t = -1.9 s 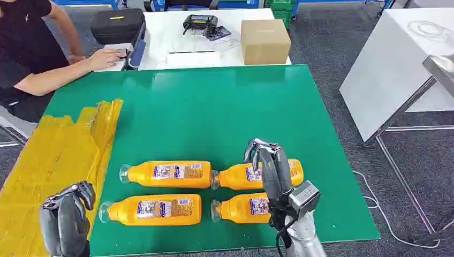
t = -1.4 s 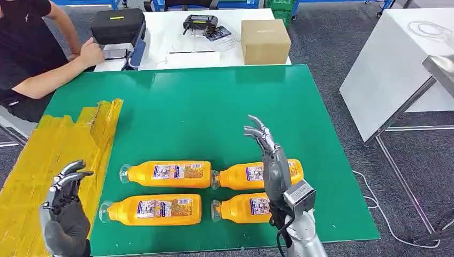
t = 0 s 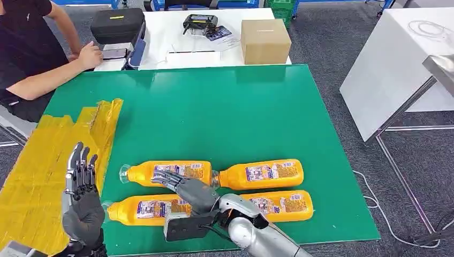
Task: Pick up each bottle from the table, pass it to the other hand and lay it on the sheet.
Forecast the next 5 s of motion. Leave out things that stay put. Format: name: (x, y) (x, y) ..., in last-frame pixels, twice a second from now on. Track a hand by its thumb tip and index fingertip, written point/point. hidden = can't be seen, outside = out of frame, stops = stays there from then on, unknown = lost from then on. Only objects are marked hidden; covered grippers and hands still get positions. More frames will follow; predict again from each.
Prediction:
orange detergent bottle: (152, 210) (152, 210) (152, 211) (150, 213) (151, 211) (154, 214) (157, 216) (154, 195) (147, 181) (140, 172) (132, 172)
left robot hand: (94, 194)/(96, 155) (100, 190)/(102, 151) (102, 192)/(104, 152) (96, 194)/(97, 155) (93, 193)/(93, 154) (94, 188)/(93, 149) (92, 184)/(89, 146) (51, 197)/(35, 160) (45, 204)/(37, 172) (73, 207)/(72, 175) (110, 207)/(108, 174)
right robot hand: (169, 217)/(152, 180) (165, 219)/(153, 190) (157, 229)/(141, 205) (159, 231)/(140, 210) (161, 230)/(142, 208) (166, 229)/(150, 204) (170, 227)/(158, 201) (168, 212)/(163, 182) (160, 206)/(157, 169) (154, 202)/(151, 159) (147, 201)/(144, 158)
human hand on the left: (92, 42)/(102, 52) (89, 40)/(105, 48) (87, 40)/(103, 49) (90, 42)/(105, 51) (94, 46)/(107, 56) (97, 49)/(109, 60) (95, 48)/(109, 59) (92, 47)/(107, 58) (89, 43)/(105, 52) stops

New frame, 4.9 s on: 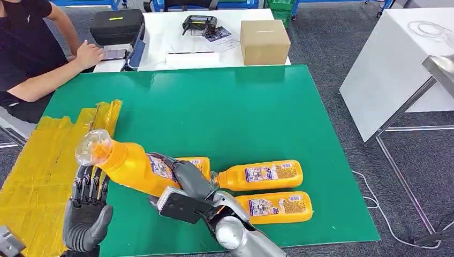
orange detergent bottle: (135, 169) (118, 186) (105, 201) (101, 209) (101, 208) (103, 206) (97, 203) (73, 204) (55, 205) (69, 209) (91, 207)
left robot hand: (109, 207)/(109, 175) (111, 207)/(106, 173) (112, 209)/(104, 175) (113, 212)/(107, 183) (113, 212)/(110, 189) (119, 210)/(113, 185) (119, 207)/(114, 180) (101, 208)/(100, 177) (88, 210)/(92, 176) (99, 213)/(107, 183) (116, 218)/(129, 186)
right robot hand: (150, 199)/(147, 154) (135, 209)/(131, 173) (123, 219)/(119, 189) (119, 224)/(115, 197) (119, 224)/(114, 196) (117, 223)/(114, 189) (120, 214)/(122, 172) (132, 193)/(134, 152) (143, 177)/(145, 136) (150, 178)/(152, 137) (163, 185)/(160, 146)
human hand on the left: (86, 40)/(103, 50) (86, 42)/(103, 49) (90, 44)/(105, 47) (94, 46)/(105, 49) (90, 45)/(102, 53) (91, 44)/(102, 49) (92, 44)/(103, 48) (90, 43)/(102, 50) (88, 42)/(102, 51) (88, 42)/(103, 50) (92, 43)/(104, 53)

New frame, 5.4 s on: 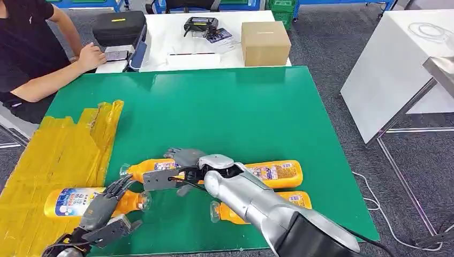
orange detergent bottle: (168, 171) (173, 173) (178, 174) (180, 173) (180, 171) (134, 130) (123, 142) (91, 175) (90, 185) (88, 195) (94, 192)
orange detergent bottle: (259, 176) (264, 177) (269, 177) stops
left robot hand: (126, 216)/(135, 180) (121, 211)/(134, 178) (116, 205)/(133, 176) (110, 200)/(130, 174) (105, 194)/(125, 173) (89, 207)/(98, 171) (99, 214)/(93, 172) (114, 214)/(97, 173) (116, 217)/(99, 173) (117, 220)/(102, 173) (117, 223)/(102, 175)
right robot hand: (179, 194)/(164, 155) (183, 193)/(176, 159) (188, 193)/(188, 162) (190, 191)/(193, 162) (190, 190)/(193, 160) (153, 167)/(158, 125) (149, 181)/(152, 131) (137, 205)/(128, 153) (135, 212)/(125, 162) (133, 219)/(121, 171) (134, 216)/(125, 170)

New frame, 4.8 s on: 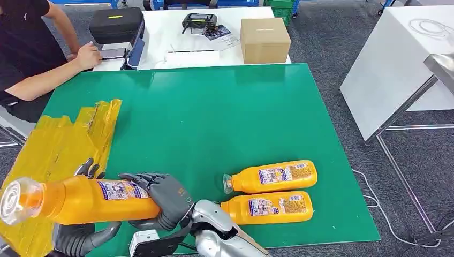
orange detergent bottle: hidden (95, 202) (95, 202) (95, 202) (95, 202) (95, 202) (95, 202) (95, 202) (89, 191) (57, 132) (25, 73)
orange detergent bottle: (87, 201) (106, 178) (108, 177) (105, 185) (91, 212) (91, 215) (91, 217) (91, 217) (88, 214) (77, 201) (66, 187)
left robot hand: (118, 222)/(104, 173) (114, 225)/(99, 177) (114, 225)/(99, 177) (113, 224)/(100, 177) (104, 225)/(104, 172) (105, 227)/(109, 181) (106, 228)/(114, 197) (106, 229)/(113, 197) (104, 226)/(110, 194) (98, 212)/(90, 179) (91, 198)/(71, 164)
right robot hand: (131, 223)/(119, 176) (138, 207)/(135, 160) (140, 207)/(137, 160) (140, 210)/(135, 165) (133, 234)/(120, 190) (132, 236)/(119, 193) (132, 237)/(118, 195) (132, 237)/(118, 196) (135, 233)/(121, 189) (149, 213)/(137, 165) (164, 193)/(152, 140)
human hand on the left: (92, 42)/(101, 53) (92, 42)/(101, 53) (92, 42)/(101, 53) (92, 42)/(101, 53) (91, 41)/(101, 53) (90, 41)/(103, 51) (87, 40)/(104, 49) (86, 53)/(97, 63) (68, 99)/(76, 106) (52, 88)/(65, 94) (36, 77)/(53, 82)

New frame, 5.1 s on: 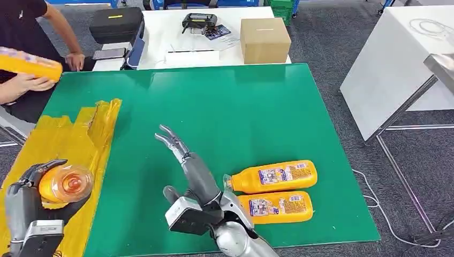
orange detergent bottle: (18, 62) (56, 61) (94, 60) (109, 60) stops
orange detergent bottle: (64, 185) (68, 204) (73, 224) (75, 227) (77, 218) (78, 210) (79, 212) (79, 214) stops
left robot hand: (89, 195)/(67, 161) (96, 213)/(85, 181) (104, 231)/(102, 200) (103, 232)/(96, 201) (99, 222)/(73, 190) (94, 212)/(51, 178) outside outside outside (18, 244)/(0, 215) (19, 236)/(1, 199)
right robot hand: (167, 190)/(155, 136) (163, 193)/(157, 134) (158, 195)/(158, 133) (154, 198)/(157, 133) (149, 200)/(156, 134) (145, 202)/(154, 135) (150, 204)/(156, 140) (155, 207)/(158, 146) (236, 226)/(226, 177) (255, 222)/(252, 175) (270, 225)/(265, 182)
human hand on the left: (33, 75)/(51, 80) (57, 63)/(72, 68) (81, 50)/(92, 56) (91, 45)/(101, 52) stops

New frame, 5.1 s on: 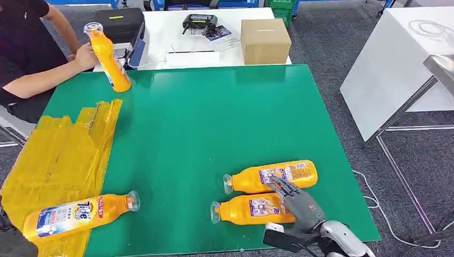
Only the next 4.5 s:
orange detergent bottle: (78, 216) (78, 216) (77, 217) (76, 217) (75, 218) hidden hidden (53, 60) (82, 61) (82, 61)
orange detergent bottle: (265, 208) (265, 208) (238, 190) (211, 172) (184, 153) (156, 154) (116, 180) (87, 207) (86, 210) (85, 211)
orange detergent bottle: (272, 177) (274, 175) (273, 171) (272, 167) (272, 163) stops
left robot hand: (20, 234)/(1, 196) (23, 230)/(4, 192) (35, 223)/(22, 186) (47, 215)/(39, 179) (60, 208)/(56, 173) (97, 209)/(94, 171) (114, 212)/(111, 172) (116, 215)/(113, 175) (116, 217)/(115, 183) (116, 217)/(119, 190)
right robot hand: (273, 226)/(268, 184) (279, 226)/(275, 187) (254, 215)/(253, 175) (229, 203)/(232, 163) (204, 192)/(211, 150) (181, 194)/(186, 150) (154, 215)/(151, 170) (134, 235)/(123, 192) (133, 237)/(121, 194) (133, 238)/(121, 195)
human hand on the left: (89, 43)/(101, 52) (91, 44)/(101, 52) (74, 98)/(74, 114) (56, 152)/(48, 176) (39, 206)/(21, 238) outside outside (54, 73)/(66, 84) (76, 65)/(87, 77) (82, 60)/(94, 65)
human hand on the right: (69, 60)/(74, 67) (69, 60)/(74, 67) (66, 62)/(72, 69) (64, 65)/(71, 71) (62, 67)/(70, 72) (62, 67)/(69, 72) (62, 66)/(69, 72) stops

